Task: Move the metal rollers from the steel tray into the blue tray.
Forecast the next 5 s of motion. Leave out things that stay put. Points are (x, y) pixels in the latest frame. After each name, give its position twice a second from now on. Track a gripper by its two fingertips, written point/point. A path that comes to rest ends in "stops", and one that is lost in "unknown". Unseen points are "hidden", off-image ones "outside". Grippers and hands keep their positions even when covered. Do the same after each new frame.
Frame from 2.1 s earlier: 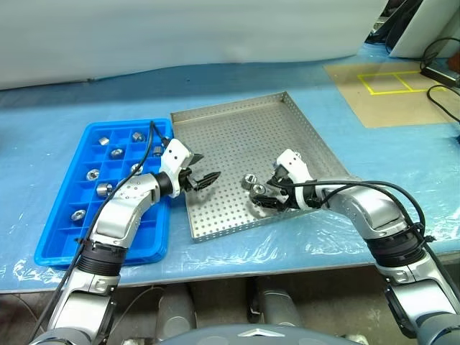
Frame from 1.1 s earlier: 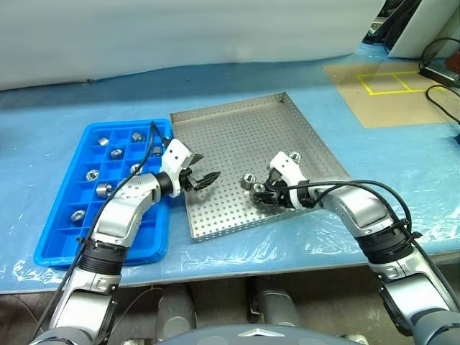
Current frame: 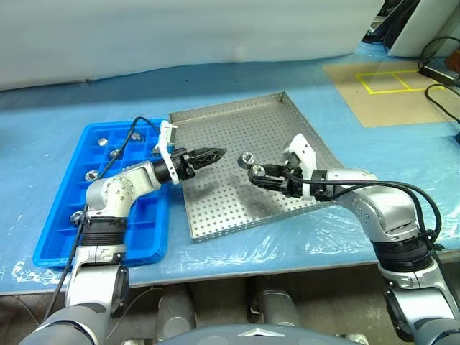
metal roller: (246, 160) (237, 165) (235, 166) (235, 165) (236, 165) (241, 165) (247, 167) (229, 155) (220, 160) (208, 147) (197, 133)
metal roller: (257, 173) (250, 176) (247, 176) (247, 176) (248, 176) (254, 175) (262, 175) (299, 183) (287, 164) (288, 170) (288, 177)
left gripper: (224, 152)/(226, 150) (228, 157)/(231, 154) (239, 164)/(242, 160) (237, 165)/(240, 162) (238, 166)/(240, 163) (243, 167)/(246, 164) (249, 169)/(253, 166) (231, 156)/(235, 152) (220, 157)/(226, 161) (208, 144)/(215, 148) (196, 130)/(204, 134)
right gripper: (261, 167)/(249, 180) (252, 168)/(243, 185) (249, 168)/(240, 185) (249, 168)/(240, 185) (250, 168)/(242, 185) (255, 167)/(249, 184) (261, 166)/(257, 184) (296, 173)/(297, 190) (290, 155)/(281, 172) (277, 145)/(266, 163) (264, 135)/(250, 154)

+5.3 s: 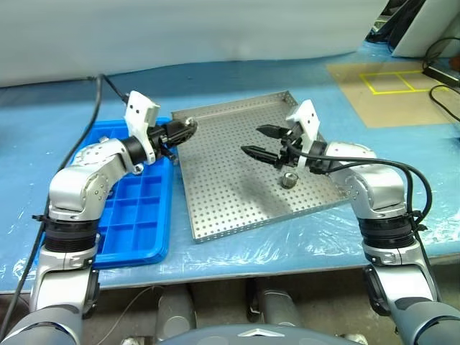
metal roller: (190, 125) (154, 148) (139, 174) (136, 193) (136, 203) hidden hidden hidden hidden hidden (146, 197)
metal roller: (289, 180) (293, 182) (297, 184) (297, 184) (299, 184) (292, 181) (288, 180) (287, 181) (267, 177) (219, 169) (176, 165)
metal roller: hidden hidden hidden hidden hidden (295, 160) (294, 159) (294, 159) (298, 160) (308, 164) (317, 167)
left gripper: (188, 121)/(197, 127) (150, 144)/(162, 152) (133, 170)/(147, 178) (130, 190)/(143, 196) (138, 171)/(154, 182) (190, 164)/(203, 179) (205, 165)/(216, 180) (207, 165)/(218, 180) (190, 166)/(203, 181) (144, 171)/(162, 184) (105, 175)/(126, 187)
right gripper: (256, 129)/(241, 148) (234, 138)/(222, 160) (220, 140)/(211, 163) (221, 142)/(212, 165) (235, 143)/(225, 167) (276, 155)/(263, 175) (286, 163)/(273, 180) (287, 169)/(275, 184) (269, 168)/(257, 182) (220, 160)/(209, 176) (176, 157)/(166, 174)

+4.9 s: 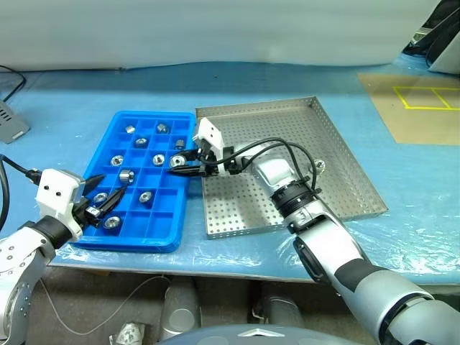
metal roller: (146, 198) (145, 198) (140, 200) (134, 203) hidden hidden hidden (132, 203) (152, 192) stops
metal roller: (178, 162) (170, 176) (167, 181) (155, 185) (143, 190) hidden hidden (147, 190) hidden hidden (181, 178)
metal roller: (317, 167) (318, 168) hidden hidden (285, 155) (281, 155) (249, 154) (193, 168) (164, 191) (171, 196) (175, 200)
left gripper: (105, 175)/(126, 186) (118, 171)/(138, 183) (147, 156)/(163, 169) (175, 149)/(189, 162) (196, 148)/(207, 161) (195, 151)/(207, 164) (176, 156)/(188, 169) (127, 178)/(145, 189) (95, 197)/(118, 207) (100, 185)/(123, 195) (106, 173)/(128, 183)
right gripper: (178, 154)/(167, 171) (185, 155)/(174, 172) (216, 135)/(203, 153) (262, 132)/(246, 144) (288, 147)/(270, 152) (286, 151)/(271, 157) (253, 148)/(241, 158) (195, 160)/(188, 176) (163, 180)/(160, 202) (166, 180)/(165, 206) (172, 173)/(171, 201)

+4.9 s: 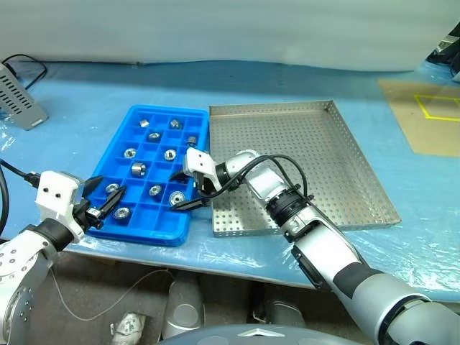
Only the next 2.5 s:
metal roller: (155, 191) (148, 194) (141, 196) hidden hidden hidden
metal roller: (183, 178) (175, 177) (167, 179) (161, 181) (159, 182) (158, 183)
metal roller: (177, 199) (169, 201) (162, 203) (157, 206) (155, 207) (153, 208)
left gripper: (103, 176)/(126, 186) (122, 160)/(142, 170) (166, 134)/(184, 143) (183, 123)/(201, 131) (181, 110)/(198, 117) (179, 103)/(197, 109)
right gripper: (168, 179)/(170, 208) (187, 152)/(181, 175) (230, 117)/(211, 128) (256, 105)/(235, 109) (260, 97)/(241, 99) (262, 92)/(244, 93)

